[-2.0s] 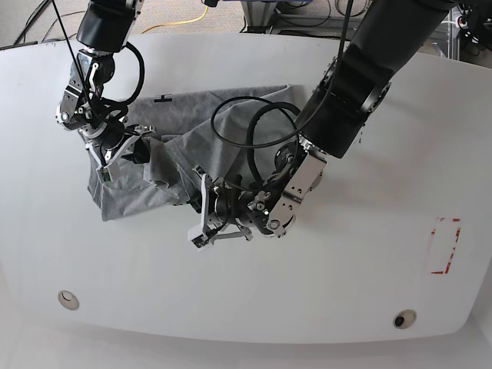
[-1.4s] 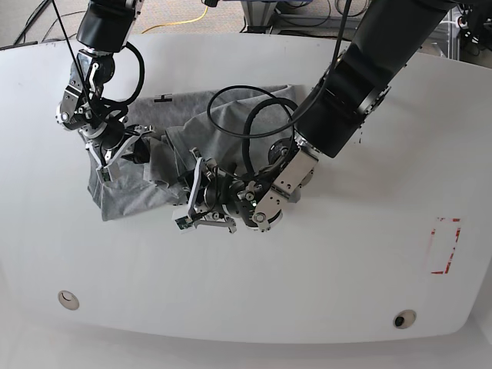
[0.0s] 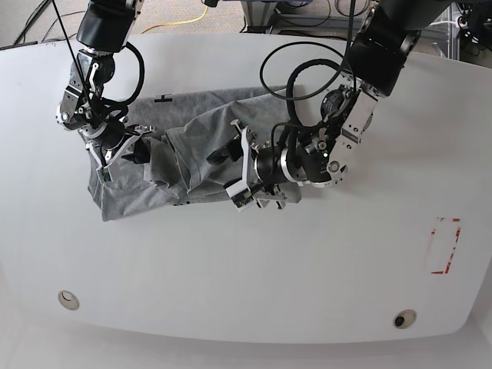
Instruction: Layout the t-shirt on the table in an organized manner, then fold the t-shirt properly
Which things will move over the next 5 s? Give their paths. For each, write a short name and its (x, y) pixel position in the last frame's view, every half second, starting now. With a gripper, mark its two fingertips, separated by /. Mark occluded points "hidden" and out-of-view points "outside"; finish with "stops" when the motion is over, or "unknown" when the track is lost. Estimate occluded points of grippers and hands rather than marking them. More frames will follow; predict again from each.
robot's left gripper: (226, 192)/(210, 166) (208, 160)/(202, 151) (175, 131)/(171, 121) (185, 181)/(179, 170) (259, 187)/(252, 178) (276, 164)/(269, 155) (275, 149)/(268, 141) (277, 148)/(270, 141) (284, 148)/(277, 141) stops
robot's right gripper: (145, 158)/(144, 158) (145, 158)/(144, 158) (144, 158)/(144, 158) (144, 158)/(144, 158) (144, 158)/(144, 158) (144, 159)/(144, 159) (146, 157)/(135, 159) (126, 193)/(94, 199) (88, 181)/(60, 170) (92, 168)/(72, 153) (121, 172)/(100, 160)

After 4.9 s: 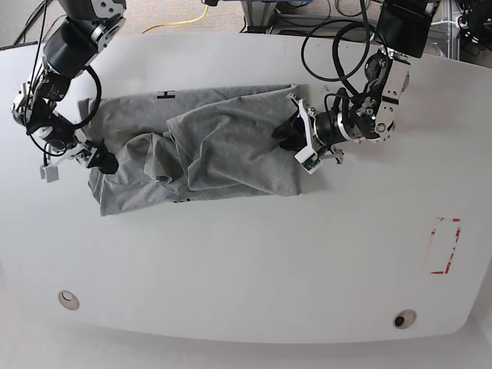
grey t-shirt: (195, 147) (198, 146) (199, 144) (197, 143) (205, 145) (224, 148) (239, 150) (244, 148) stops
robot's left gripper: (284, 148)/(278, 141) (285, 148)/(279, 141) (286, 148)/(279, 141) (286, 150)/(280, 143) (280, 150)/(274, 143) (280, 150)/(274, 143) (277, 150)/(270, 143) (276, 150)/(270, 143) (276, 150)/(270, 143) (272, 150)/(265, 143) (272, 150)/(265, 143)
robot's right gripper: (112, 170)/(92, 158) (128, 175)/(108, 164) (123, 159)/(120, 157) (109, 161)/(108, 160) (129, 174)/(127, 174) (197, 182)/(195, 183) (250, 176)/(248, 177) (262, 167)/(260, 167) (262, 171)/(261, 172) (273, 166)/(255, 176) (289, 151)/(254, 178)

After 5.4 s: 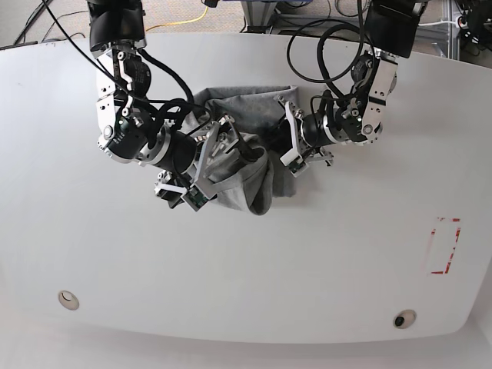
robot's left gripper: (272, 150)/(265, 143) (272, 150)/(265, 143) (272, 150)/(265, 143) (272, 150)/(265, 143) (269, 150)/(263, 143) (275, 157)/(268, 149) (289, 179)/(275, 167) (346, 209)/(324, 195) (369, 233)/(345, 219) (347, 226)/(323, 211) (289, 186)/(269, 166)
robot's right gripper: (251, 162)/(217, 193) (230, 153)/(199, 185) (227, 152)/(219, 160) (244, 152)/(242, 154) (265, 143)/(263, 145) (283, 135)/(281, 137) (279, 134)/(277, 136) (280, 134)/(278, 136) (312, 115)/(286, 137) (286, 153)/(255, 179) (235, 183)/(210, 202)

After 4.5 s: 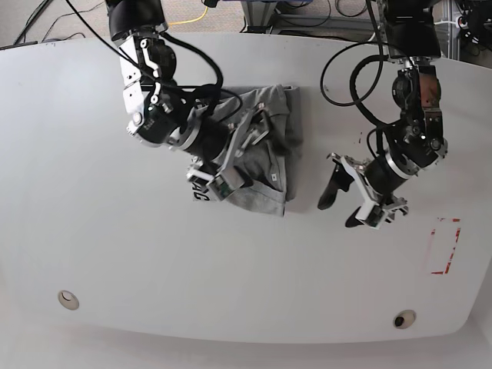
grey t-shirt: (244, 148) (244, 148) (244, 148) (259, 141) (265, 138) stops
robot's left gripper: (347, 226)/(323, 211) (289, 186)/(269, 166) (262, 146)/(244, 124) (299, 137)/(282, 118) (322, 154)/(303, 136) (331, 162)/(311, 144) (385, 182)/(370, 174) (412, 191)/(398, 182) (419, 185)/(404, 177) stops
robot's right gripper: (286, 153)/(255, 179) (235, 183)/(210, 202) (218, 186)/(208, 193) (235, 170)/(227, 175) (235, 174)/(225, 182) (258, 151)/(233, 175) (290, 110)/(268, 135) (300, 79)/(282, 105) (299, 76)/(284, 104) (297, 85)/(286, 107) (308, 80)/(292, 110)

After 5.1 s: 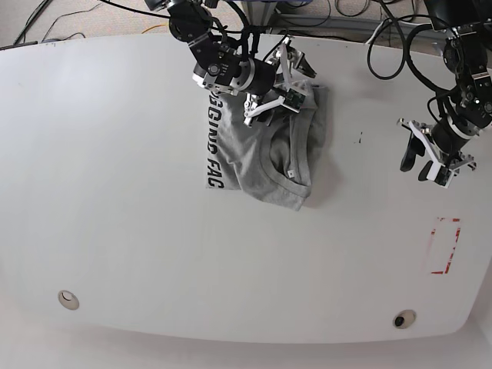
grey t-shirt: (266, 138) (266, 138) (266, 138) (266, 138) (268, 138) (272, 137) (276, 136) stops
robot's left gripper: (418, 182)/(404, 174) (419, 182)/(404, 174) (419, 180)/(404, 173) (425, 178)/(411, 171) (425, 176)/(410, 169) (425, 176)/(410, 169) (425, 176)/(410, 169) (423, 172)/(408, 165) (361, 177)/(347, 166) (321, 149)/(307, 137) (307, 112)/(303, 109)
robot's right gripper: (311, 80)/(295, 110) (314, 80)/(302, 102) (315, 81)/(304, 101) (310, 90)/(309, 92) (326, 110)/(325, 112) (346, 115)/(345, 117) (350, 107)/(349, 109) (367, 113)/(345, 145) (306, 158)/(280, 188) (234, 197)/(221, 210) (227, 178)/(226, 180)

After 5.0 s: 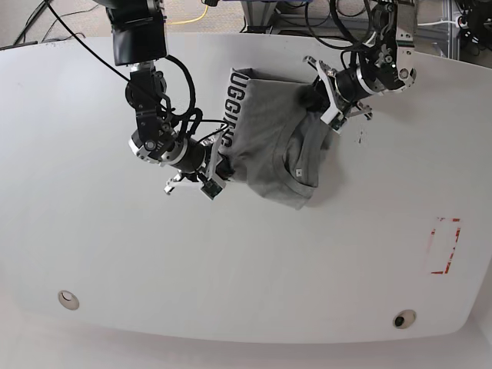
grey t-shirt: (277, 135) (278, 139) (288, 147) (288, 147) (288, 147) (288, 146) (286, 143) stops
robot's left gripper: (307, 112)/(303, 109) (317, 132)/(314, 130) (343, 174)/(340, 172) (336, 200)/(334, 197) (315, 150)/(313, 147) (322, 122)/(319, 119) (341, 138)/(339, 136) (338, 158)/(335, 155) (302, 184)/(299, 181) (248, 167)/(245, 165) (260, 162)/(257, 160)
robot's right gripper: (227, 178)/(226, 180) (229, 161)/(228, 162) (223, 126)/(222, 127) (216, 164)/(214, 166) (251, 186)/(250, 188) (270, 166)/(268, 167) (261, 151)/(260, 152) (253, 168)/(252, 170) (221, 188)/(219, 190) (170, 191)/(168, 192) (161, 192)/(159, 193)

